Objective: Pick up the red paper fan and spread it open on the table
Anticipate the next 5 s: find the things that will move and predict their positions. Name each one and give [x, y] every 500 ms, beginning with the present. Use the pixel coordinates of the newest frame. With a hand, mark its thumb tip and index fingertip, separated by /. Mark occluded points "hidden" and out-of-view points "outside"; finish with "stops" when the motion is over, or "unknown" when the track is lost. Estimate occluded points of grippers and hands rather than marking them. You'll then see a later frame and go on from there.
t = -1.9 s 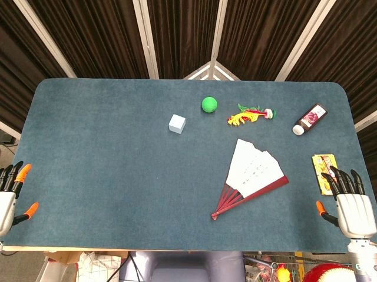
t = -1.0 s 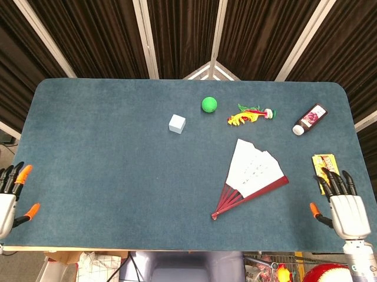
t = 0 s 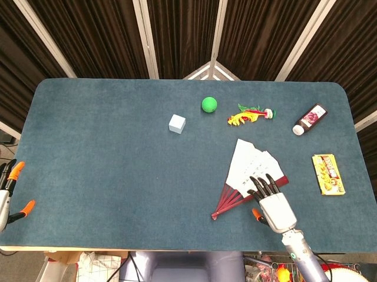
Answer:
red and white paper fan: [250, 176] [250, 176] [250, 176] [250, 176] [250, 176] [250, 176] [249, 175] [251, 178] [254, 180] [261, 182] [257, 185]
left hand: [34, 201]/[24, 163] [32, 200]/[22, 162] [33, 200]/[21, 162] [33, 200]/[23, 162] [35, 200]/[24, 162] [36, 200]/[25, 162] [36, 201]/[26, 163] [37, 201]/[27, 163] [38, 202]/[29, 164] [43, 203]/[36, 165] [60, 207]/[59, 169]
right hand: [253, 209]/[249, 192] [254, 203]/[249, 185] [255, 199]/[251, 182] [257, 199]/[253, 183] [257, 200]/[253, 185] [255, 198]/[252, 186] [252, 197]/[250, 187] [252, 197]/[249, 188] [253, 197]/[250, 190] [256, 192]/[252, 185] [249, 187]/[247, 181]

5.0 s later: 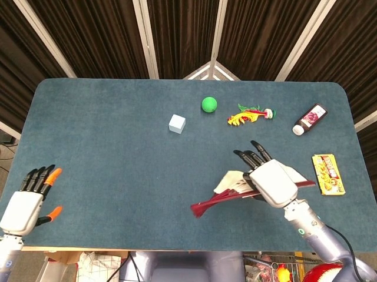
red and white paper fan: [256, 185] [226, 174] [206, 166] [179, 166] [160, 176] [162, 175] [177, 162] [184, 155] [184, 152] [182, 162] [185, 163]
left hand: [61, 207]/[61, 169] [83, 206]/[84, 168] [102, 205]/[105, 168] [113, 203]/[116, 170] [119, 205]/[125, 174] [118, 196]/[123, 181] [111, 187]/[113, 177] [99, 177]/[101, 168] [98, 172]/[100, 163] [102, 174]/[104, 148] [102, 177]/[102, 148]
right hand: [249, 187]/[246, 180] [225, 183]/[220, 176] [205, 177]/[199, 169] [177, 179]/[170, 169] [156, 189]/[149, 179] [160, 187]/[153, 177] [187, 175]/[181, 163] [210, 165]/[204, 151] [216, 161]/[211, 148] [216, 170]/[209, 140] [220, 167]/[205, 131]

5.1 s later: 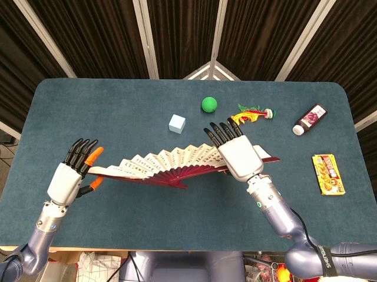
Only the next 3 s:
red and white paper fan: [185, 163] [200, 153] [216, 151] [217, 149] [212, 152] [211, 169] [211, 169]
left hand: [102, 177]/[102, 149] [97, 172]/[92, 142] [94, 176]/[90, 145] [91, 179]/[87, 147] [91, 180]/[88, 148] [83, 182]/[77, 149] [71, 183]/[59, 149]
right hand: [220, 166]/[205, 129] [232, 163]/[217, 128] [246, 160]/[233, 126] [248, 155]/[231, 119] [256, 132]/[235, 90] [262, 131]/[249, 86] [258, 155]/[253, 112]

